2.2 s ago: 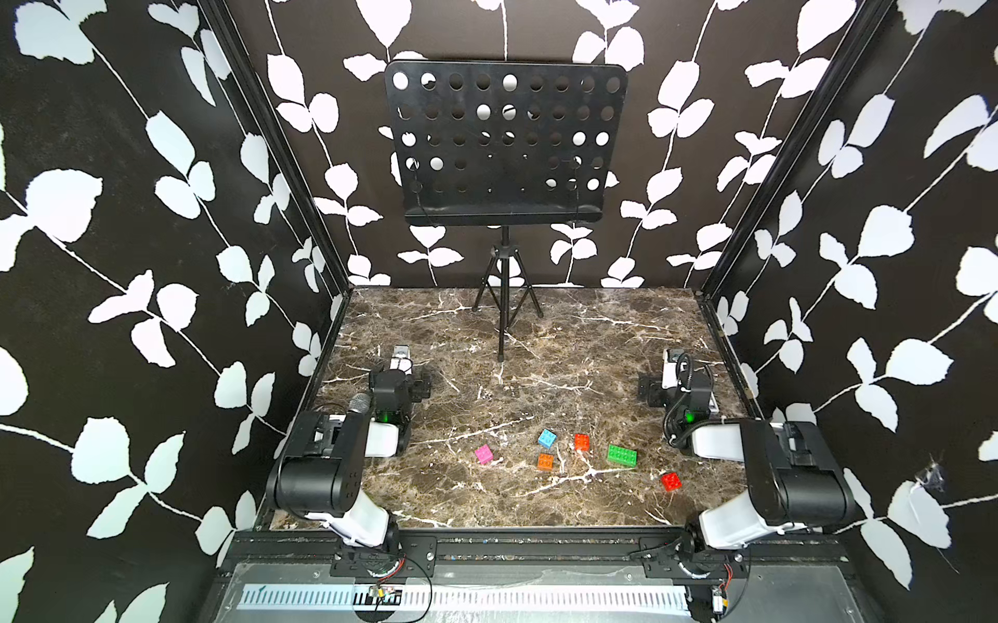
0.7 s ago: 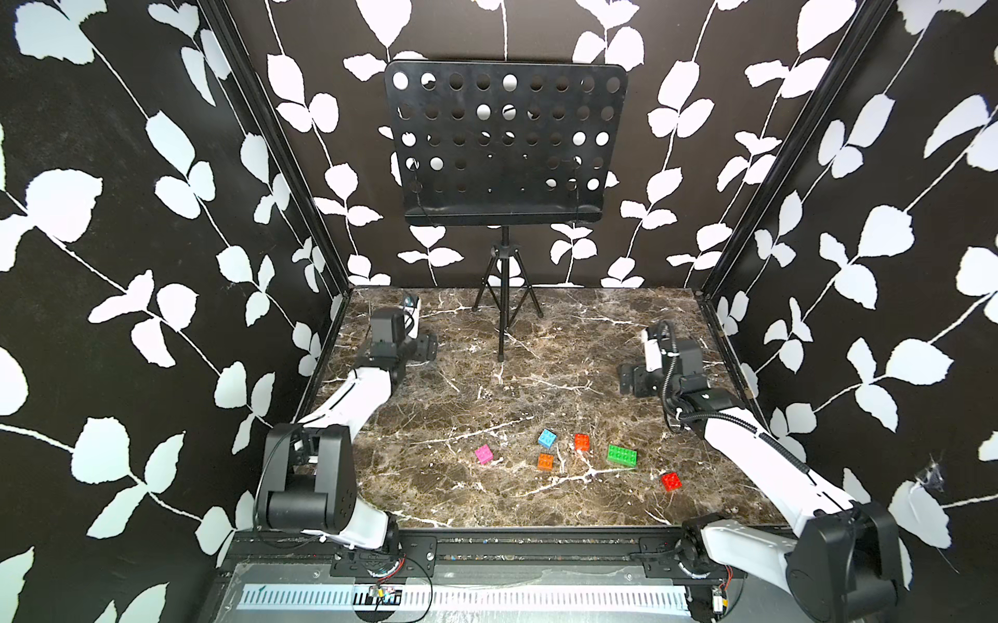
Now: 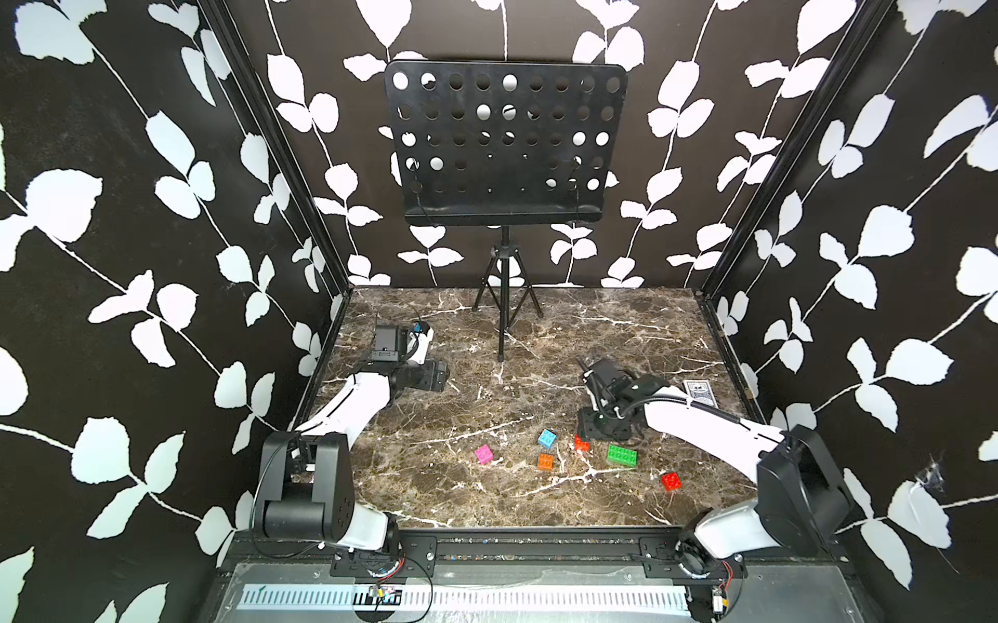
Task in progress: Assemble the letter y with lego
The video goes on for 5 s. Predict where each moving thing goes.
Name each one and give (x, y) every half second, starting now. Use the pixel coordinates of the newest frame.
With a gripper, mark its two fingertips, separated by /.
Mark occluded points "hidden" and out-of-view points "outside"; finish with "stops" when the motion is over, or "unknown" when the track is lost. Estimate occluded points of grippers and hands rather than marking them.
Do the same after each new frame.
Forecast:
robot's right gripper: (580, 433)/(601, 434) (573, 440)/(589, 442) (575, 438)/(586, 438) (562, 446)/(565, 436) (550, 466)/(551, 455) (550, 467)/(551, 457) (551, 467)/(551, 457) (552, 467)/(554, 457) (558, 467)/(560, 456) stops

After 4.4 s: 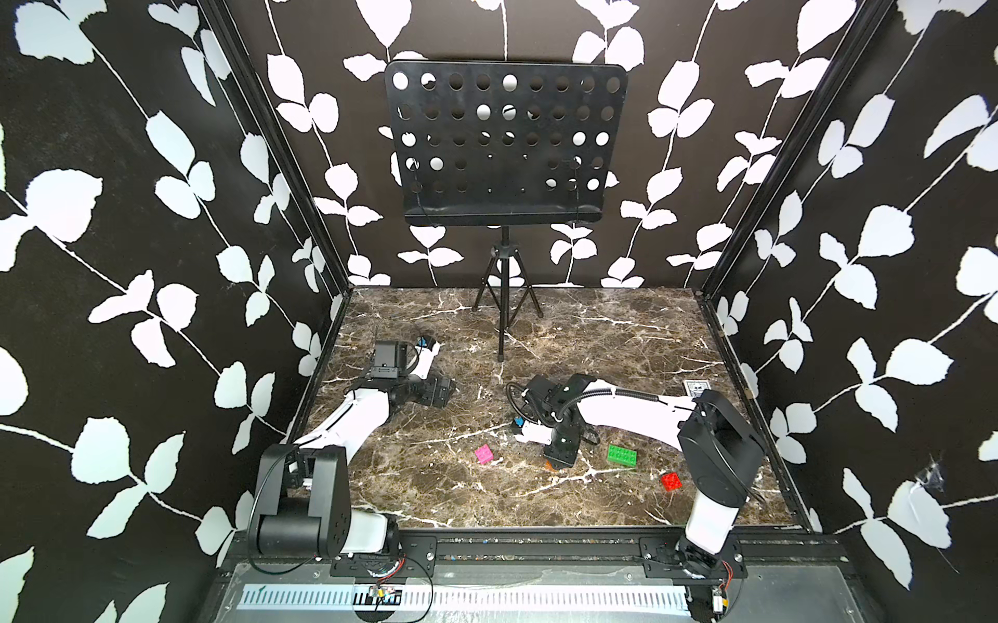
orange lego brick: (550, 463) (555, 462) (562, 460) (568, 460) (569, 460) (568, 459) (569, 461) (571, 461) (570, 460) (568, 459) hidden
robot's right gripper: (557, 466)/(561, 457) (561, 467)/(563, 457) (568, 463)/(571, 453) (572, 463)/(575, 453) (577, 457)/(581, 447) (576, 462)/(579, 452) (574, 462)/(577, 452) (580, 464)/(583, 453) (575, 463)/(577, 453) (573, 463)/(576, 453) (564, 463)/(569, 448)

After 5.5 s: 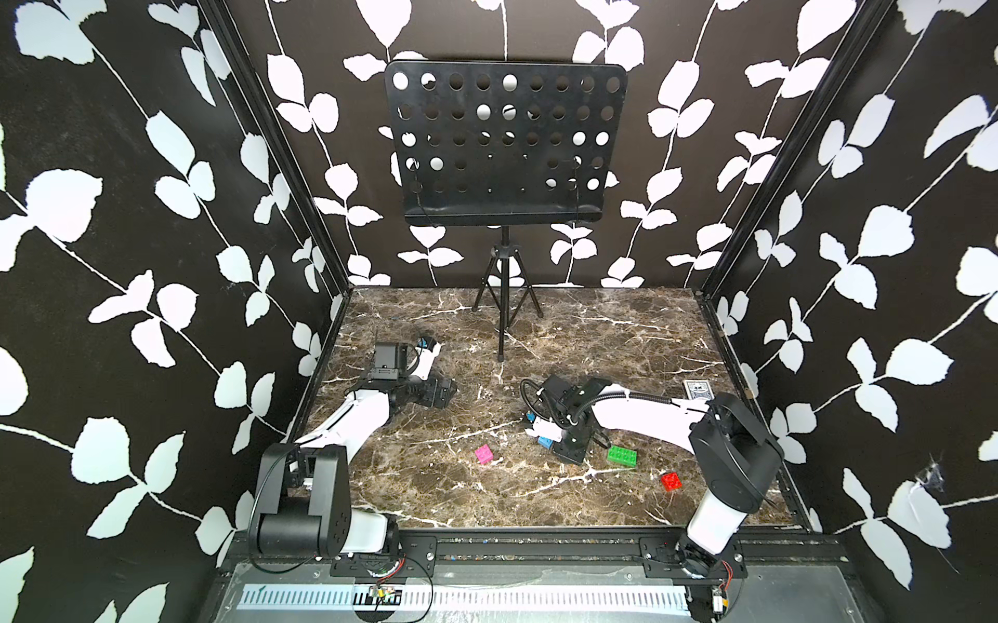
pink lego brick: (483, 455) (483, 455) (483, 455) (483, 455) (483, 455) (483, 456) (484, 457) (493, 459) (506, 457) (496, 444) (473, 426)
robot's left gripper: (426, 380)/(456, 388) (426, 380)/(455, 388) (415, 379)/(446, 385) (402, 375)/(434, 378) stops
robot's right gripper: (562, 462)/(567, 449) (562, 459)/(565, 449) (518, 438)/(517, 426) (495, 450)/(490, 439) (489, 455)/(484, 446) (493, 456)/(487, 446) (491, 457)/(486, 447) (512, 458)/(508, 448) (515, 455)/(513, 444) (502, 440)/(502, 429) (480, 431)/(481, 420)

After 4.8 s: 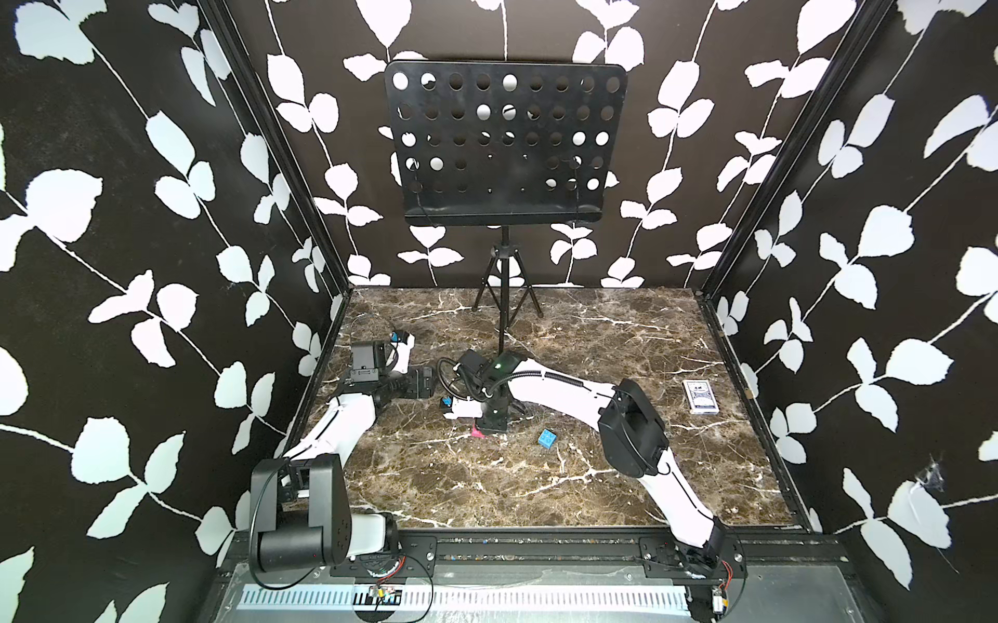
long green lego brick: hidden hidden (622, 456) (622, 456) (622, 456) (612, 448) (585, 435) stops
robot's left gripper: (408, 375)/(438, 376) (411, 376)/(441, 377) (437, 382)/(465, 388) (441, 383)/(468, 390) (442, 383)/(469, 391) (438, 383)/(466, 391) (429, 381)/(459, 389) (423, 380)/(453, 386) stops
robot's right gripper: (486, 433)/(487, 423) (481, 435)/(484, 421) (528, 412)/(534, 398) (618, 455)/(625, 441) (621, 462)/(627, 448) (611, 453)/(614, 443) (582, 440)/(582, 429) (558, 431)/(563, 417) (543, 438)/(553, 426) (540, 445)/(551, 435) (543, 442)/(549, 435)

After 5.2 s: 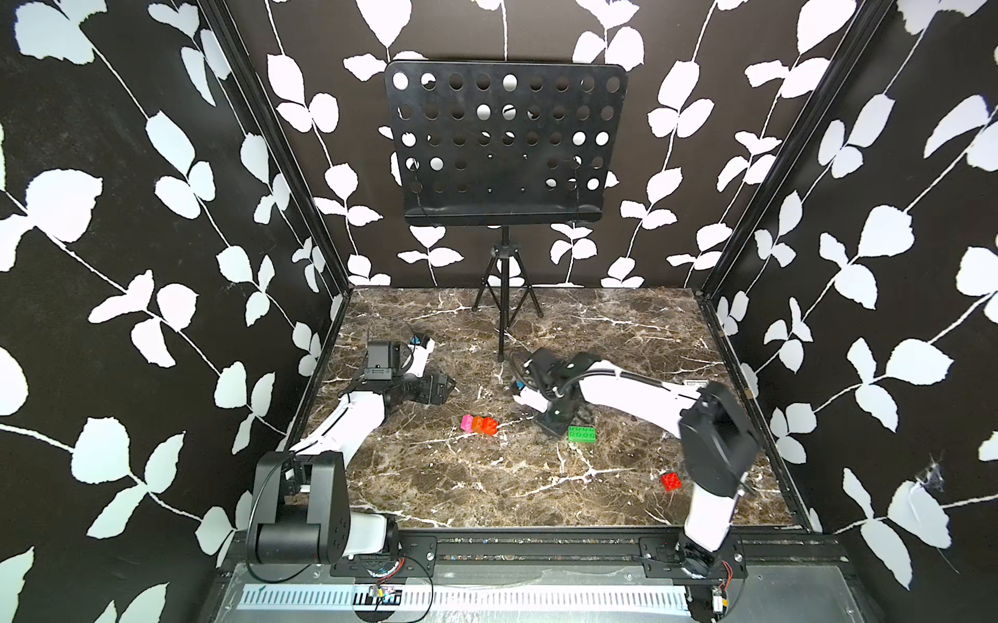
light blue lego brick: hidden hidden hidden hidden (572, 430) hidden hidden hidden hidden (546, 411) (546, 411)
long green lego brick: (582, 435) (582, 435) (582, 436) (582, 436) (582, 436) (582, 436) (580, 435) (566, 424) (557, 417) stops
robot's right gripper: (547, 432)/(552, 424) (576, 440)/(577, 430) (573, 439)/(573, 429) (572, 436)/(572, 426) (571, 436)/(571, 426) (570, 436)/(570, 427) (569, 435)/(571, 426) (547, 415)/(550, 406) (553, 407)/(561, 393) (651, 431)/(670, 439) (664, 468)/(681, 486)

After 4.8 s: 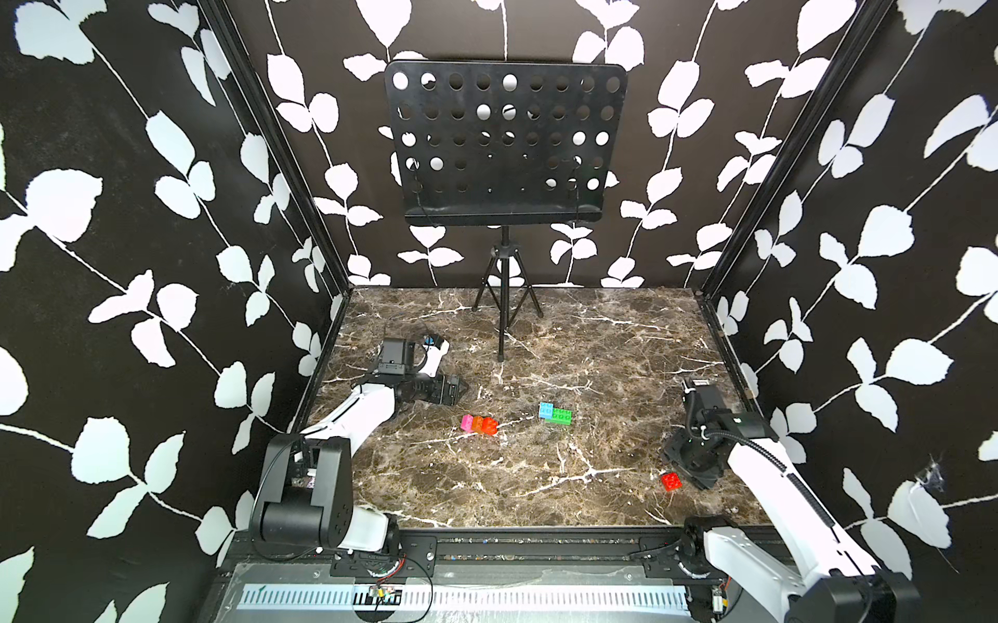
robot's left gripper: (441, 382)/(468, 387) (442, 381)/(469, 386) (442, 381)/(469, 386) (442, 381)/(469, 386) (442, 381)/(469, 386) (434, 381)/(463, 386) (415, 378)/(445, 380) (416, 378)/(446, 380) (419, 378)/(448, 379) (443, 380)/(464, 382) (445, 378)/(464, 381)
robot's right gripper: (668, 458)/(686, 476) (661, 466)/(678, 483) (664, 472)/(679, 487) (666, 473)/(677, 484) (666, 465)/(676, 474) (612, 398)/(622, 398) (586, 402)/(590, 393) (576, 416)/(577, 406) stops

